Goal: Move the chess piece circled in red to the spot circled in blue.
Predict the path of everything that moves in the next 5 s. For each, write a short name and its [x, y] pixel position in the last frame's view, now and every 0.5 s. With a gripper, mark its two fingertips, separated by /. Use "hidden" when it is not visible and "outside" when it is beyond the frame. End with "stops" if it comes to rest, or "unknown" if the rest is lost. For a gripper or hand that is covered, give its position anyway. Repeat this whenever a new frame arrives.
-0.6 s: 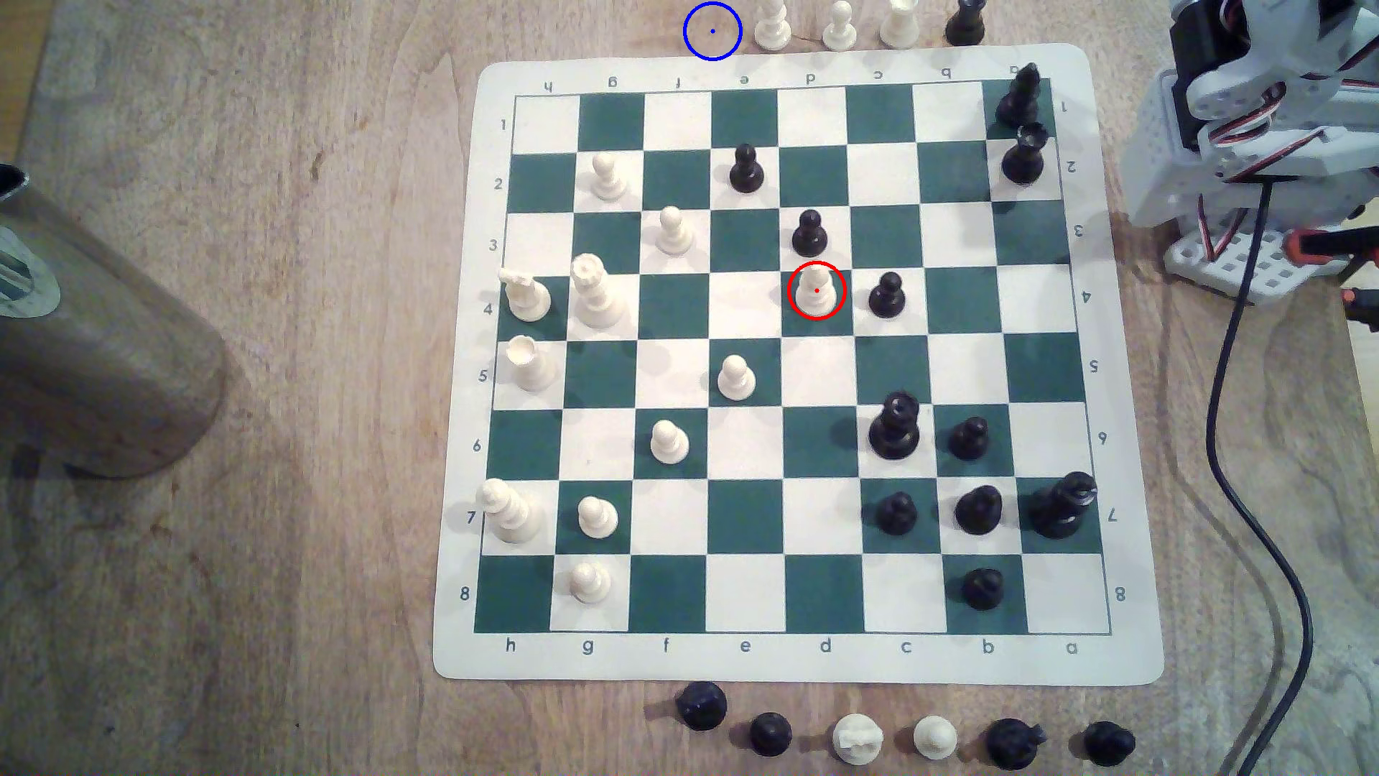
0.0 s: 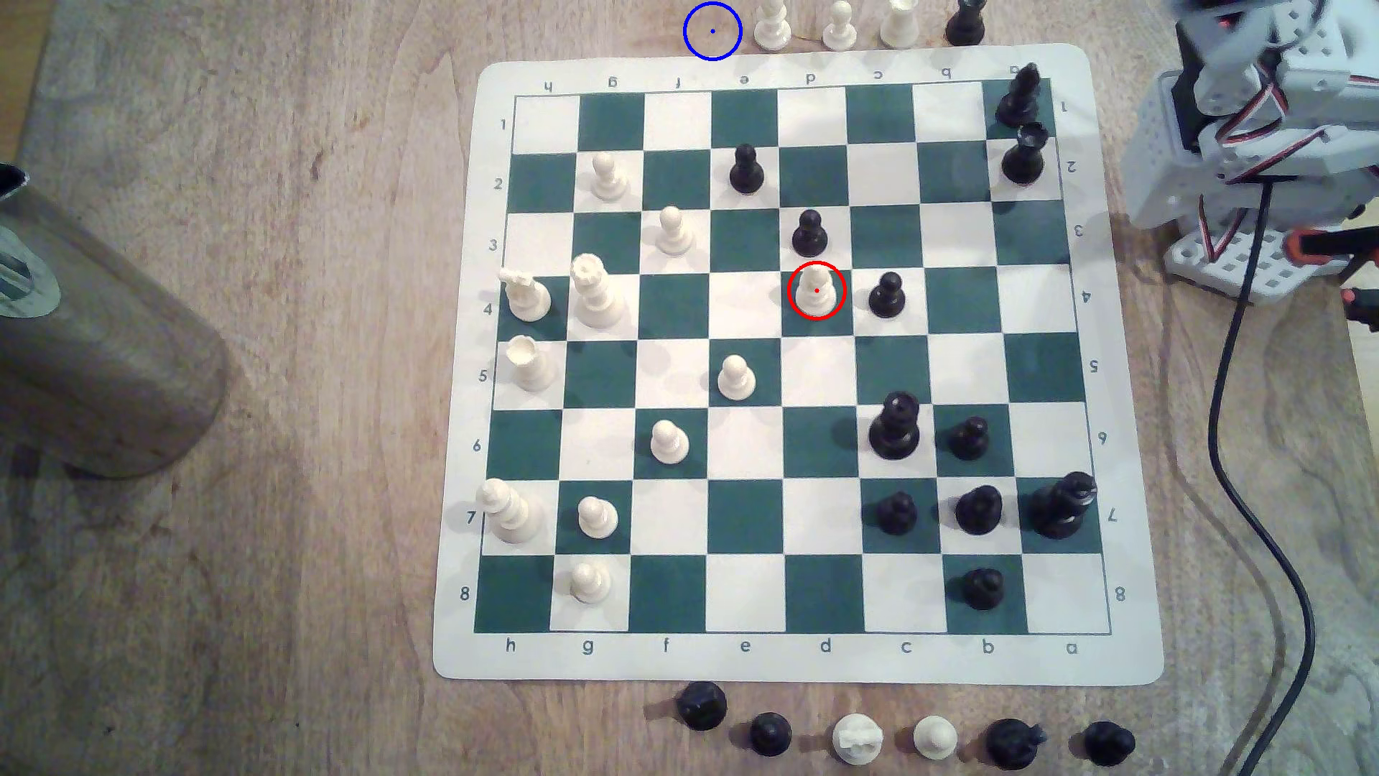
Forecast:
white pawn: [817, 289] [817, 289] [817, 289] [817, 289] [817, 289] [817, 289] [817, 289] [817, 289] [817, 287] [739, 125] [711, 30]
white gripper with red fingertips: outside outside [914, 166]/[931, 192] [862, 233]/[881, 289] [824, 246]/[843, 306] [805, 244]/[822, 301] [795, 252]/[810, 303] [808, 263]/[819, 304] [812, 265]/[821, 295] [737, 103]/[745, 127] [709, 6]/[717, 26]

